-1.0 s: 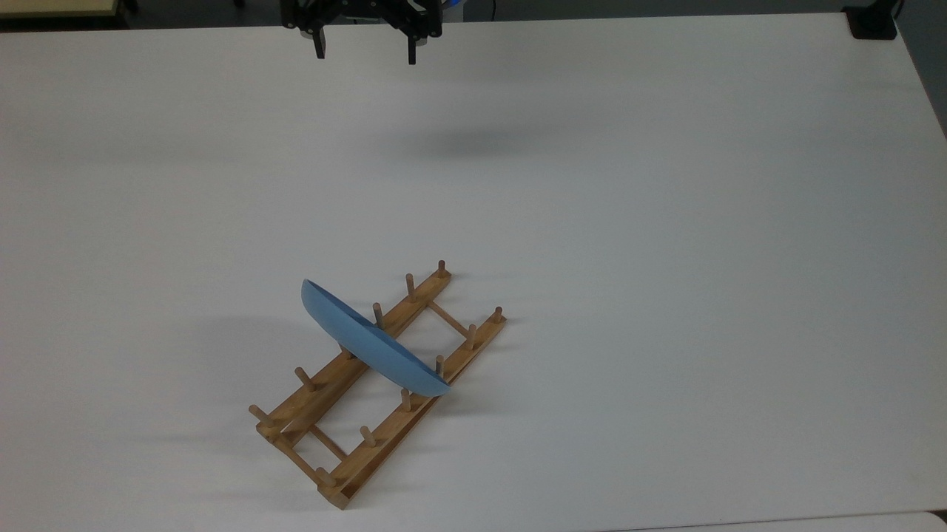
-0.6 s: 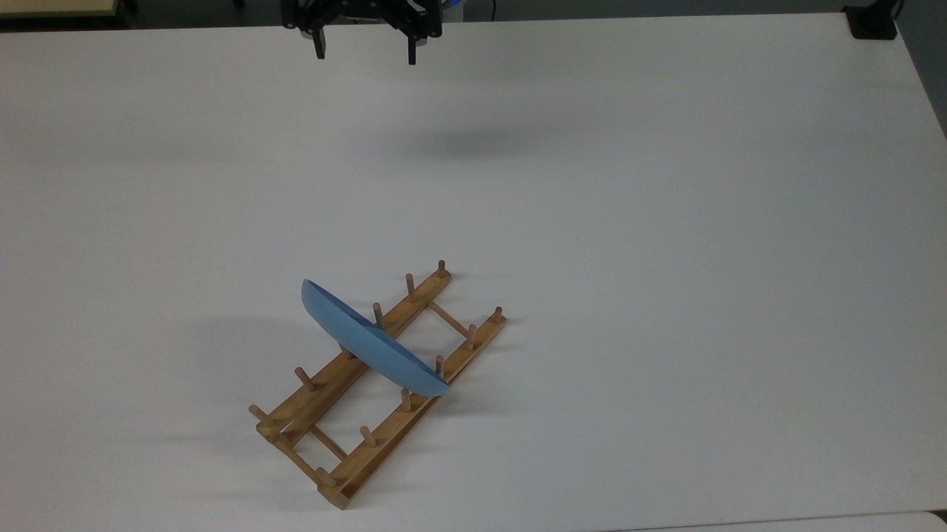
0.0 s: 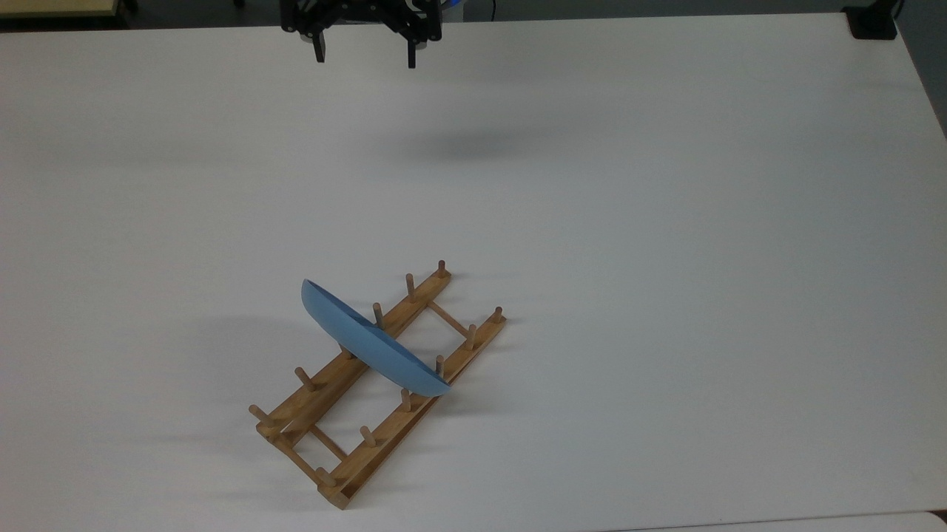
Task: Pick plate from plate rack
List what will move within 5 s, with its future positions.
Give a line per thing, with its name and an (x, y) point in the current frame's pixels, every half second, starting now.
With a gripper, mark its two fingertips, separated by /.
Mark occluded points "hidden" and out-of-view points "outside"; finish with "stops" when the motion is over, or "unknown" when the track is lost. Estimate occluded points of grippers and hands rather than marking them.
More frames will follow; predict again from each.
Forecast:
blue plate: (376, 338) (376, 338) (376, 338) (376, 338) (376, 338) (372, 337) (379, 352) (373, 317) (408, 260) (476, 185) (501, 151)
wooden plate rack: (382, 384) (382, 384) (382, 384) (382, 384) (382, 384) (381, 384) (393, 396) stops
gripper: (327, 58)/(410, 63) (322, 117)/(409, 122) (305, 214)/(389, 221) (285, 289)/(344, 297) (288, 300)/(329, 306) (290, 300)/(323, 305) (300, 301)/(311, 302) (272, 272)/(277, 273) (324, 226)/(328, 227) (385, 157)/(389, 157) (451, 164)/(454, 163)

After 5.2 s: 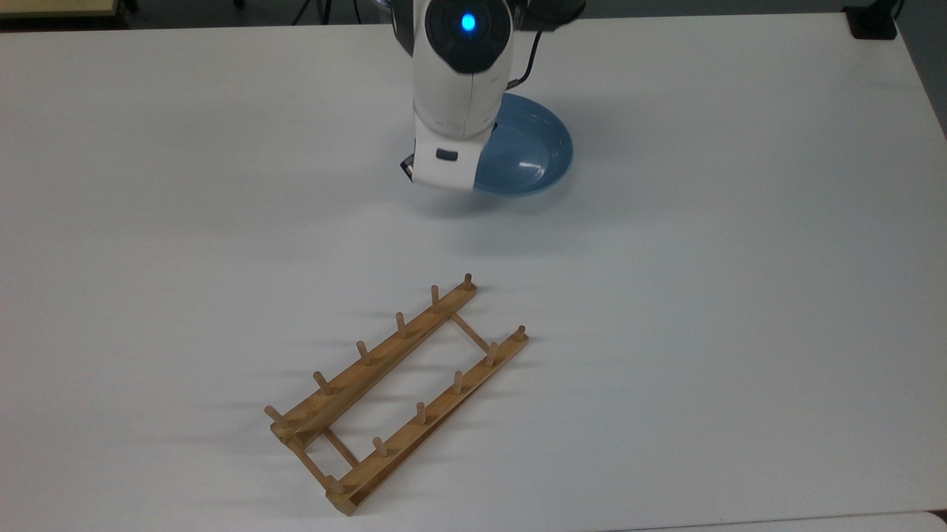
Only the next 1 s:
gripper: (448, 171)/(451, 169) (444, 189)/(453, 182) (396, 179)/(458, 158)

